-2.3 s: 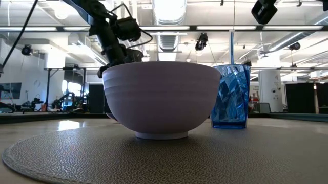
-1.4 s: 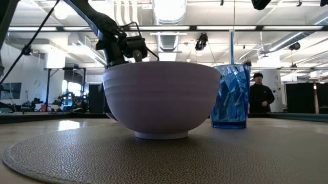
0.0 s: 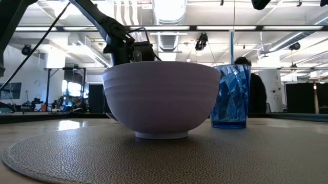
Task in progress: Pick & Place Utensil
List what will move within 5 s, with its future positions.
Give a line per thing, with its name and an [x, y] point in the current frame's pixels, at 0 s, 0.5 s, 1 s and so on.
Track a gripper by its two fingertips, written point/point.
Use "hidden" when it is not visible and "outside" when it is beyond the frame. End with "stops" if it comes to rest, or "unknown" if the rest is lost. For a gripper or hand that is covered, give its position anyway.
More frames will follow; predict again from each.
iridescent spoon: [132, 119] [132, 119] [132, 119] [129, 119] [127, 119] [124, 114] hidden hidden [131, 46] [139, 34] [138, 24]
robot's left gripper: [128, 114]/[134, 114] [127, 115]/[134, 115] [126, 121]/[133, 121] [127, 121]/[129, 121] [125, 121]/[125, 121] [123, 117]/[124, 117] [128, 100]/[128, 100] [129, 70]/[129, 69] [132, 43]/[132, 43] [144, 34]/[144, 34] [146, 25]/[147, 25]

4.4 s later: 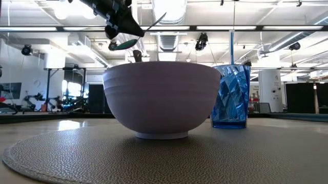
iridescent spoon: [139, 36] [138, 26] [136, 16] [126, 12] [122, 15] [121, 16] [122, 17] [123, 19] [133, 22] [150, 18] [162, 14]
robot's left gripper: [142, 35]/[142, 34] [146, 28]/[146, 27] [141, 12]/[141, 12] [134, 6]/[134, 6] [130, 7]/[130, 7] [129, 9]/[129, 9] [129, 9]/[129, 9] [128, 12]/[129, 12] [127, 12]/[129, 12] [125, 9]/[129, 7] [124, 7]/[129, 5]

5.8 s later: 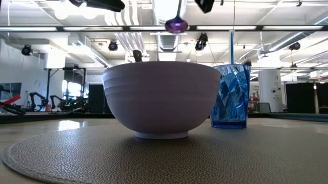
iridescent spoon: [178, 10] [172, 30] [168, 47] [165, 55] [164, 63] [163, 70] [162, 78] [162, 87] [163, 92] hidden hidden
lavender bowl: [161, 98] [161, 98] [161, 98] [161, 98] [161, 98] [161, 98] [161, 98] [161, 98] [161, 98] [158, 92] [148, 87]
robot's right gripper: outside [165, 5]/[165, 6] [160, 20]/[160, 20] [158, 29]/[158, 29] [156, 39]/[156, 40] [154, 51]/[154, 51] [156, 55]/[156, 55] [157, 59]/[158, 63] [158, 58]/[160, 65] [163, 52]/[165, 59] [165, 44]/[166, 51]

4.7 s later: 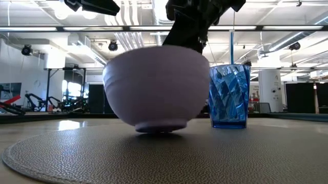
lavender bowl: [156, 88] [144, 87] [146, 86] [147, 86] [147, 86] [147, 86] [147, 86] [147, 86] [147, 86] [147, 86] [151, 84]
robot's left gripper: [116, 12]/[119, 9] [115, 12]/[118, 10] [114, 16]/[117, 13] [113, 18]/[116, 15] [113, 19]/[115, 15] [112, 23]/[114, 19] [112, 25]/[114, 22] stops
robot's right gripper: [164, 48]/[166, 55] [165, 44]/[166, 51] [165, 43]/[166, 50] [168, 27]/[165, 36] [169, 19]/[163, 29] [168, 18]/[162, 28] [169, 23]/[163, 34] [169, 27]/[163, 37] [168, 29]/[162, 39] [161, 49]/[156, 58] [164, 47]/[162, 50]

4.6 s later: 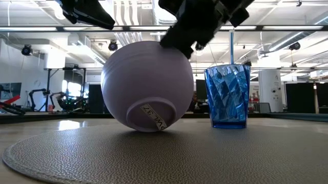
lavender bowl: [147, 86] [152, 84] [158, 87] [158, 82] [155, 76] [159, 78] [163, 85] [161, 98] [156, 97] [160, 94] [163, 97]
robot's left gripper: [112, 26]/[114, 23] [112, 26]/[114, 23] [110, 41]/[113, 38] [108, 61]/[111, 58] [111, 63]/[113, 60] [111, 67]/[113, 62] stops
robot's right gripper: [162, 44]/[157, 53] [165, 49]/[164, 50] [172, 57]/[172, 57] [193, 58]/[193, 59] [187, 60]/[186, 60] [189, 58]/[188, 58] [199, 68]/[199, 68] [204, 85]/[204, 85] [200, 76]/[199, 76] [202, 84]/[201, 84] [211, 84]/[200, 85]

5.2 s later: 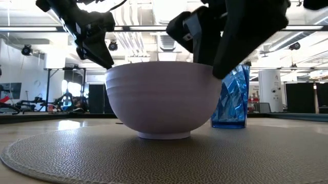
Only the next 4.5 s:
robot's left gripper: [111, 67]/[112, 64] [105, 72]/[107, 70] [111, 71]/[108, 71] [127, 77]/[120, 80] [139, 94]/[131, 97] [137, 105]/[128, 106] [139, 114]/[132, 116] [141, 115]/[135, 116] [141, 120]/[135, 122] [141, 123]/[135, 125]
robot's right gripper: [216, 76]/[200, 79] outside/[204, 9] outside outside outside stops

